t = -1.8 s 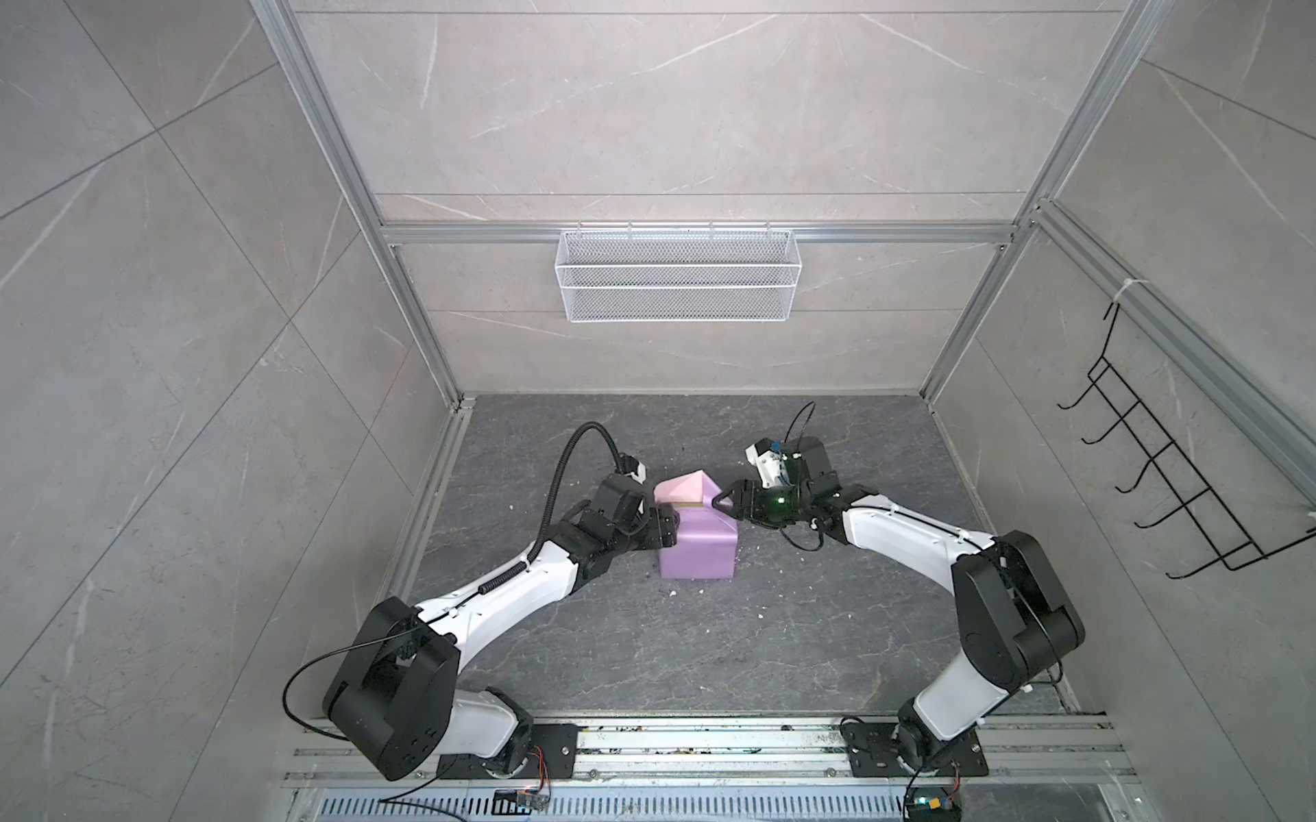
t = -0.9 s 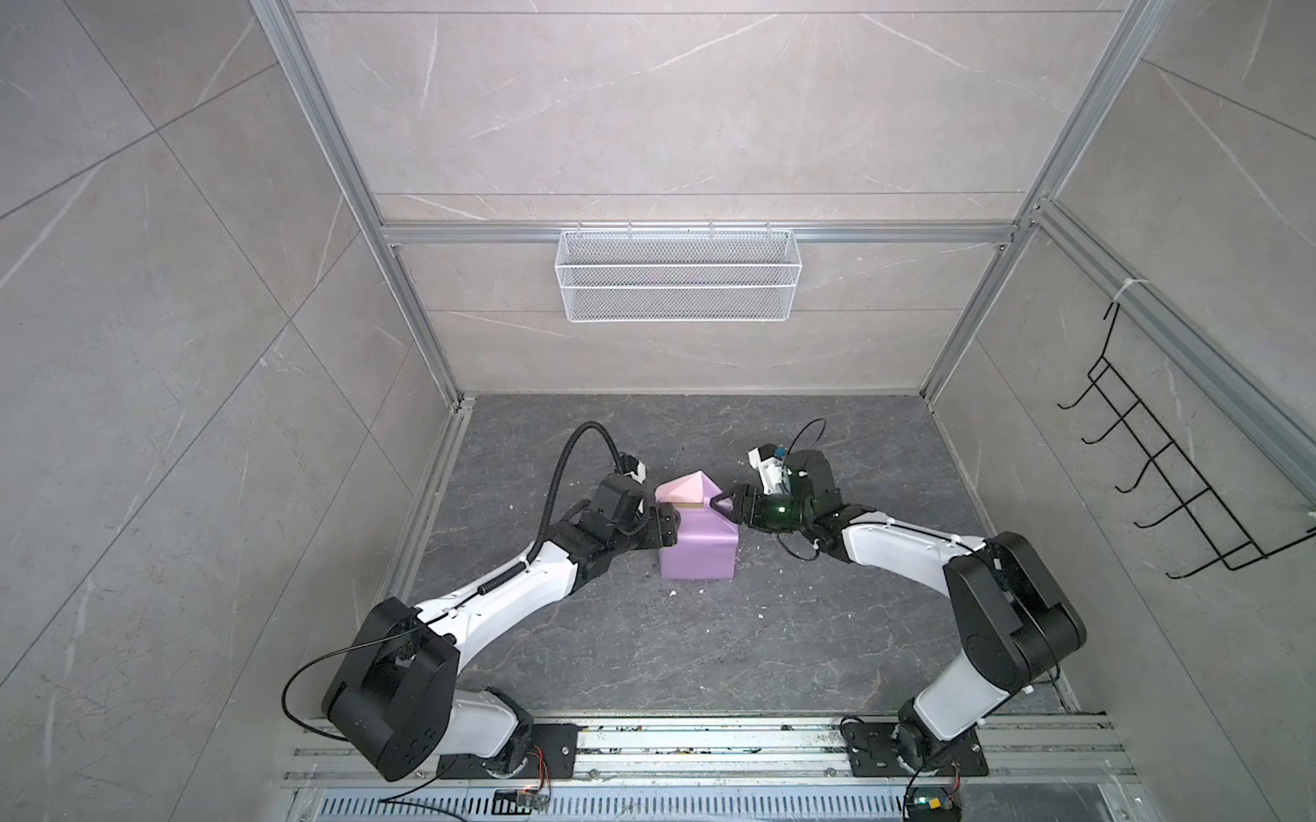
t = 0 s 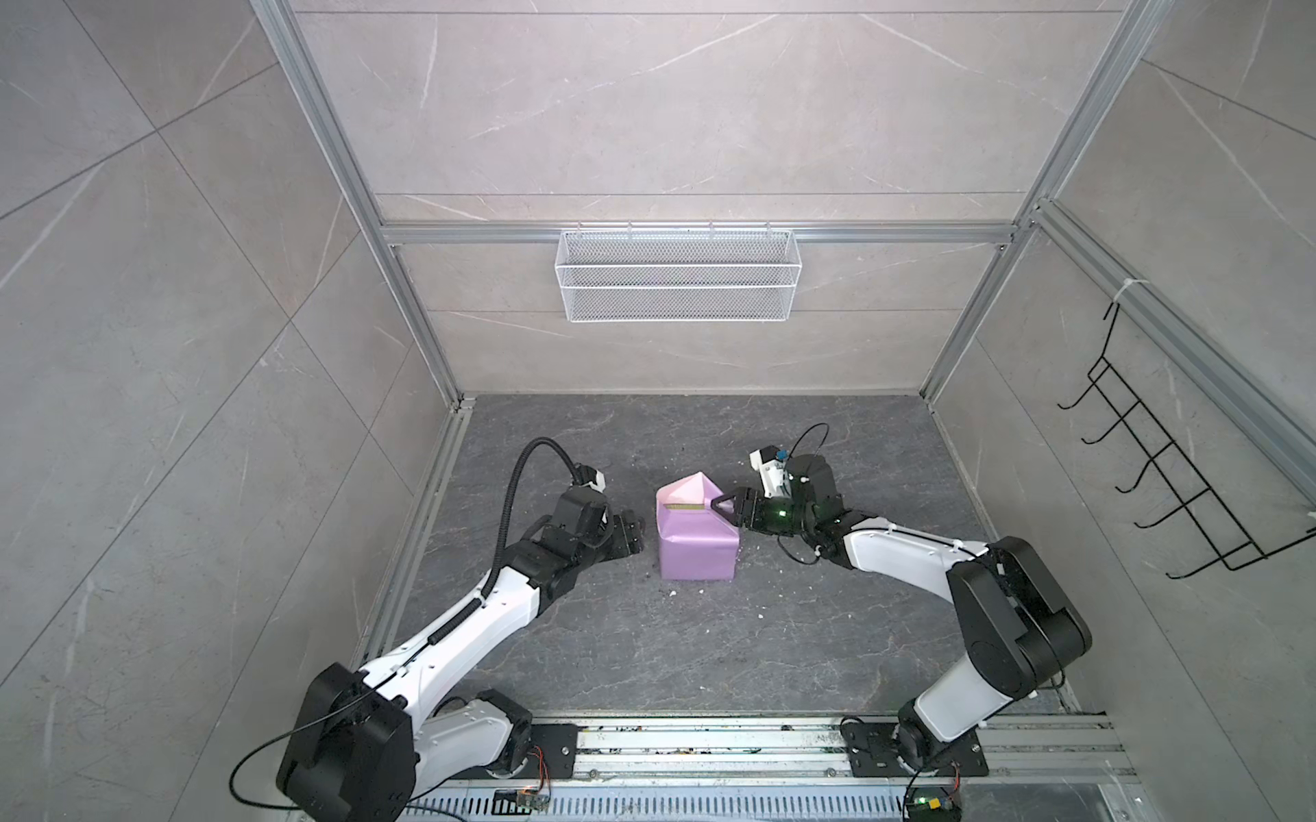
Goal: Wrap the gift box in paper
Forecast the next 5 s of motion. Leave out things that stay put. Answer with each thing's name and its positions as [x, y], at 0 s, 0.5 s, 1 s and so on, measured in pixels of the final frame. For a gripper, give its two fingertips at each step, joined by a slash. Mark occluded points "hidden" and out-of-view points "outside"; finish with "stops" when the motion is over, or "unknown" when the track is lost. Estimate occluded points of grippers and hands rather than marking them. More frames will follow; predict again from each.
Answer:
left gripper: [637, 520]/[642, 547] [651, 519]/[652, 543] [665, 517]/[662, 538] [679, 516]/[672, 534] [681, 512]/[676, 526] [684, 508]/[680, 518] [687, 505]/[683, 511] [688, 502]/[684, 508] stops

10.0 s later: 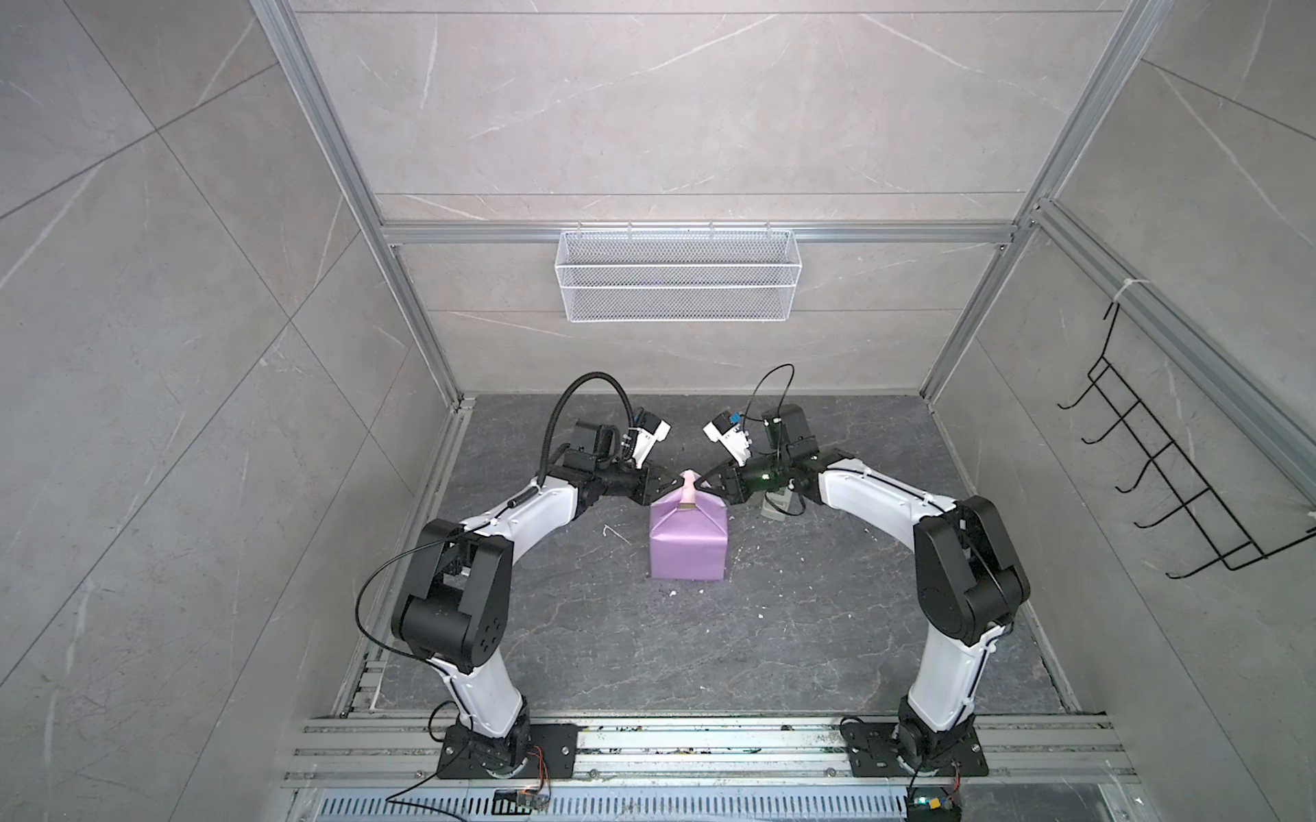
gift box in purple wrapping paper: [689, 532] [689, 530] [689, 530] [690, 530] [699, 533] [716, 543] stops
left gripper: [683, 481]/[679, 487] [685, 481]/[681, 487] [674, 492]/[670, 498] [677, 503]/[673, 509] [691, 513]/[686, 520] [711, 526]/[705, 534] [679, 503]/[672, 514] [684, 509]/[679, 519] [689, 514]/[685, 523] [695, 520]/[691, 528] [699, 511]/[695, 518]
right gripper: [693, 483]/[697, 489] [691, 483]/[695, 489] [709, 488]/[711, 495] [709, 498]/[712, 504] [707, 503]/[711, 509] [711, 503]/[714, 510] [728, 497]/[732, 503] [729, 503]/[733, 509] [731, 508]/[733, 514] stops

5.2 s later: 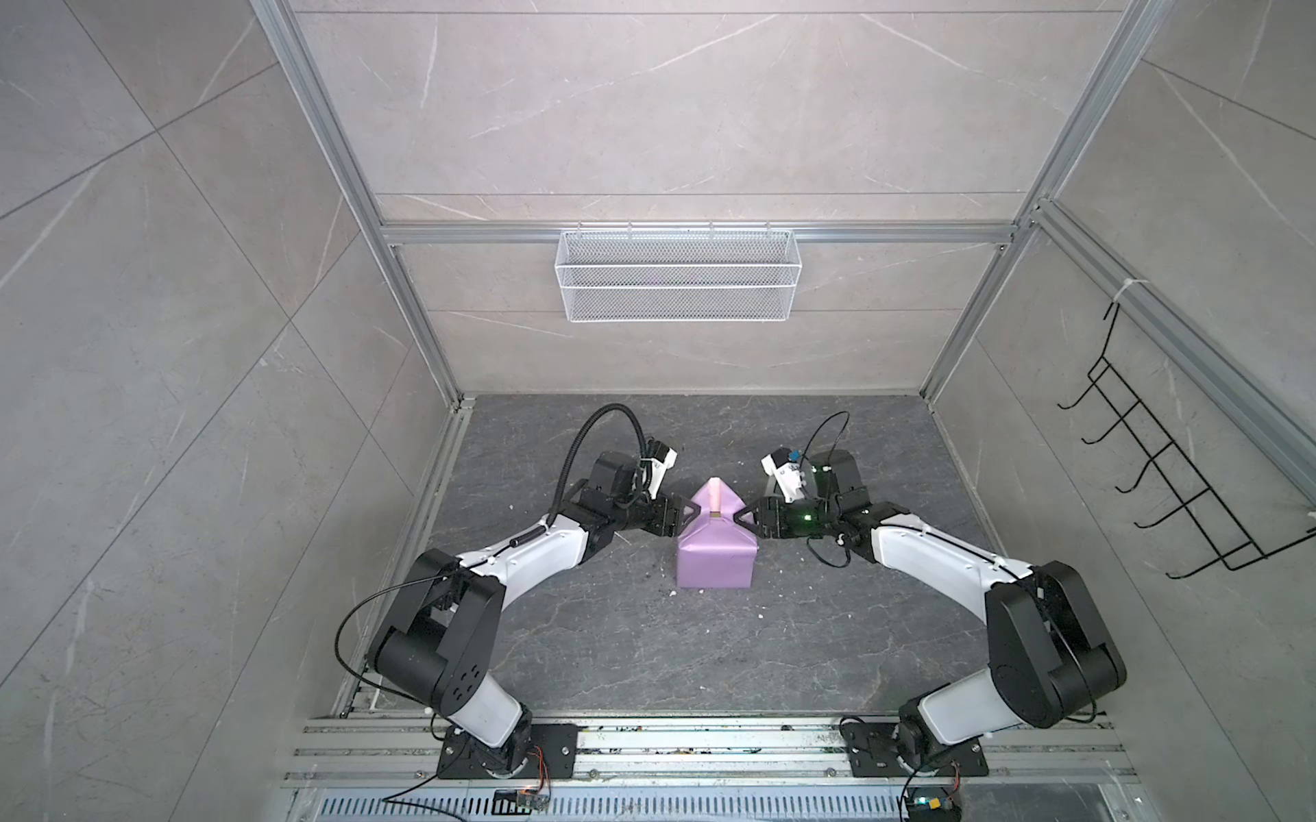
left gripper: [701, 508]/[697, 514] [703, 503]/[698, 509] [702, 500]/[698, 506] [704, 497]/[700, 503] [719, 487]/[715, 493] stops

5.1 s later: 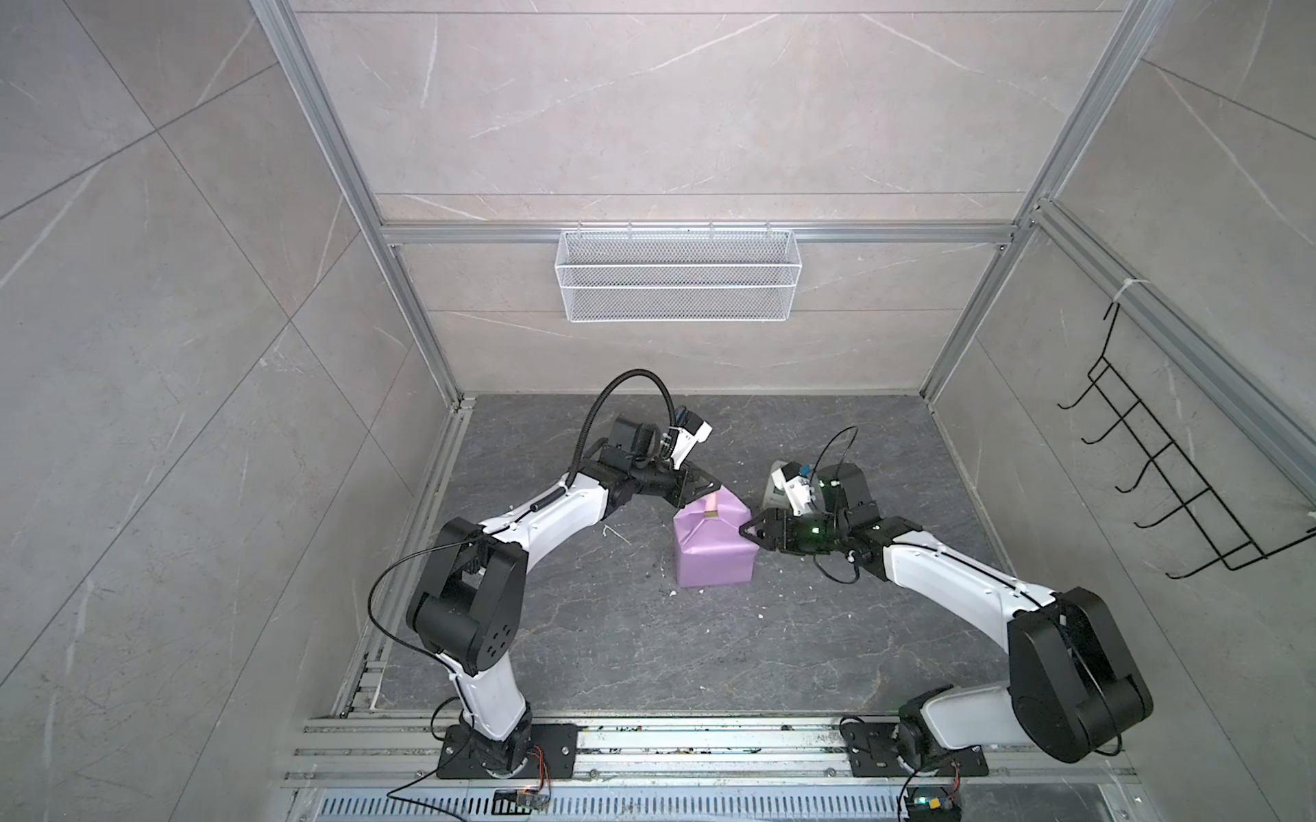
left gripper: [722, 483]/[718, 489] [722, 499]/[718, 506] [725, 506]/[721, 513] [726, 515]/[722, 521] [728, 525]/[724, 531] [731, 535]/[727, 541] [732, 538]/[728, 545] [722, 532]/[719, 542] [698, 515]/[696, 536] [711, 522]/[707, 533] [713, 524]/[709, 531]

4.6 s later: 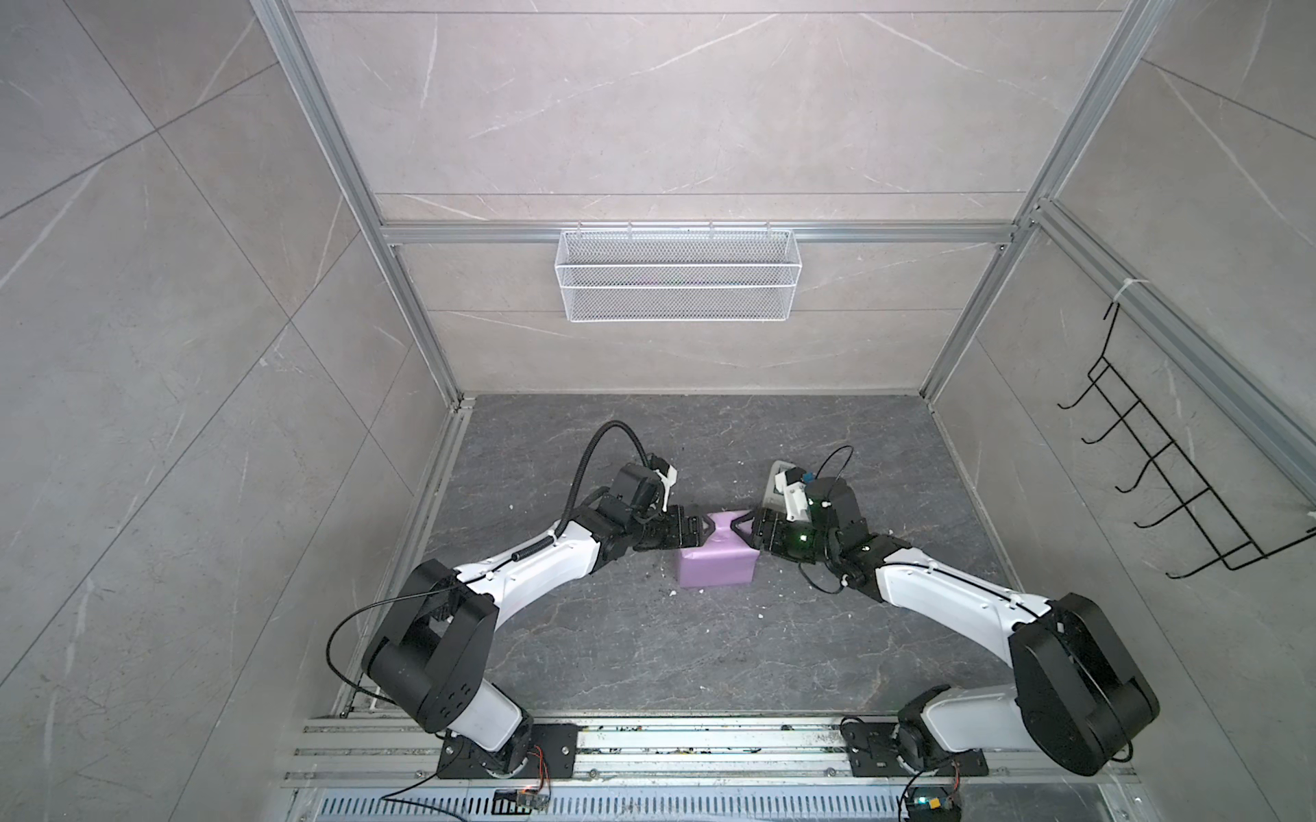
right gripper: [730, 522]/[732, 528] [730, 523]/[732, 530] [728, 525]/[730, 531] [724, 525]/[726, 531] [720, 526]/[722, 532] [722, 523]/[724, 529] [746, 506]/[749, 512] [777, 486]/[780, 493] stops

